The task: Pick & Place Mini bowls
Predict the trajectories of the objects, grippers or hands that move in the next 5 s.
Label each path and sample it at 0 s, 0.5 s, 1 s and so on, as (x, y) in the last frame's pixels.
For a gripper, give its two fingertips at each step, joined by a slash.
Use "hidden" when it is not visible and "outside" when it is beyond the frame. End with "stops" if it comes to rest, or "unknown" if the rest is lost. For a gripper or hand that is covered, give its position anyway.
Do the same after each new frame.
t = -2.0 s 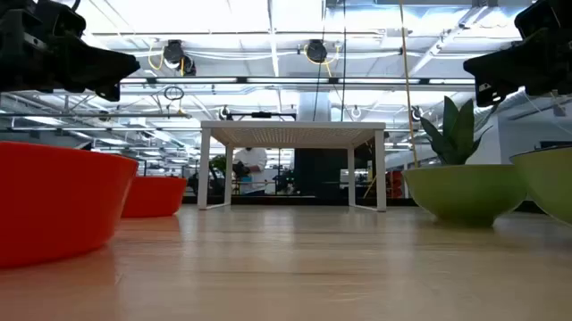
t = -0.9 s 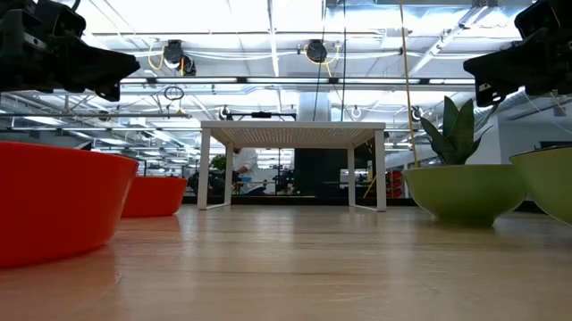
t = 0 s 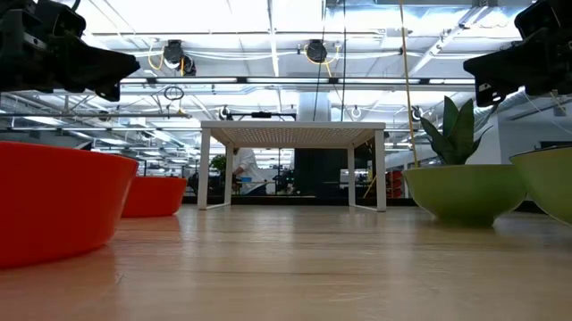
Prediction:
robot's right gripper: (468, 68)/(468, 68) (468, 68)/(468, 68) (468, 68)/(468, 68) (468, 68)/(468, 68) (468, 68)/(468, 68) (468, 68)/(468, 68) (468, 68)/(468, 68) (468, 68)/(468, 68) (476, 5)/(476, 5) (435, 48)/(435, 50) (397, 32)/(397, 32)

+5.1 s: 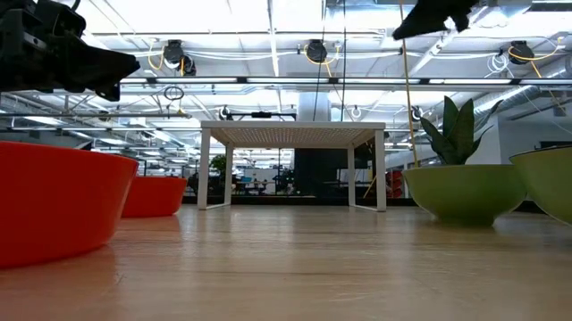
robot's right gripper: (394, 38)/(394, 38) (447, 112)/(449, 112) (474, 161)/(483, 160) (475, 179)/(485, 178) (474, 180)/(484, 179) (468, 183)/(477, 183) (465, 187)/(474, 187) (469, 188)/(478, 188) (468, 185)/(477, 185) (469, 185)/(477, 185) (476, 184)/(476, 184)

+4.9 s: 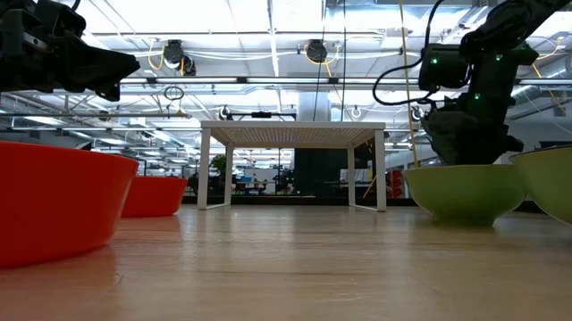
green mini bowl: (451, 195) (452, 184) (444, 145) (414, 106) (378, 53) (337, 24) (296, 16) (315, 52) (334, 89) (340, 105) (338, 108)
robot's right gripper: (476, 184)/(476, 185) (470, 165)/(470, 165) (455, 138)/(455, 138) (424, 113)/(424, 113) (382, 60)/(382, 60) (342, 19)/(342, 19) (312, 32)/(312, 32) (336, 89)/(337, 89) (355, 102)/(355, 102) (361, 113)/(361, 113) (356, 115)/(357, 116)

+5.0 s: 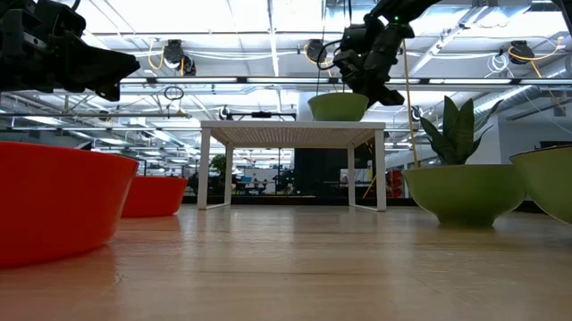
robot's right gripper: (356, 115)/(357, 116) (349, 108)/(355, 113) (362, 65)/(369, 72) (374, 8)/(379, 18) (391, 4)/(395, 15) (412, 22)/(413, 32) (427, 48)/(427, 54) (460, 90)/(458, 95) (474, 123)/(470, 126) (476, 143)/(473, 144) (472, 156)/(470, 156)

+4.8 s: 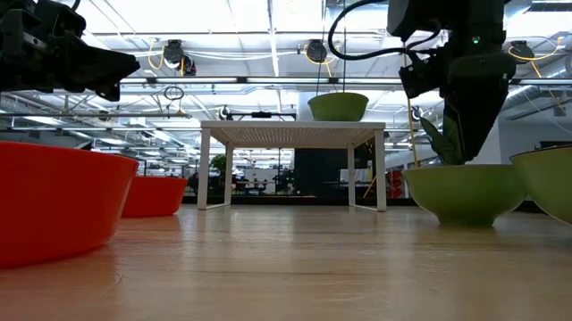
robot's right gripper: (472, 152)/(469, 153) (462, 154)/(460, 156) (458, 154)/(457, 156) (465, 176)/(464, 176) (467, 177)/(466, 177) (481, 175)/(481, 178) (488, 176)/(489, 179) (481, 177)/(482, 178) (475, 180)/(476, 181) (483, 186)/(484, 187) (478, 185)/(480, 187)

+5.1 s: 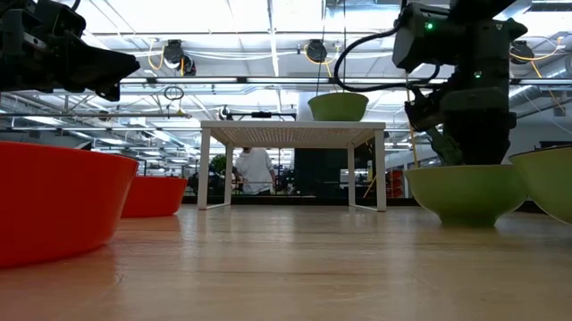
robot's right gripper: (476, 185)/(479, 187) (462, 172)/(467, 176) (467, 169)/(470, 171) (463, 169)/(466, 170) (466, 169)/(468, 170) (466, 169)/(470, 170) (471, 172)/(474, 173) (476, 175)/(479, 176) (473, 174)/(476, 176) (477, 182)/(480, 183) (479, 182)/(483, 183)

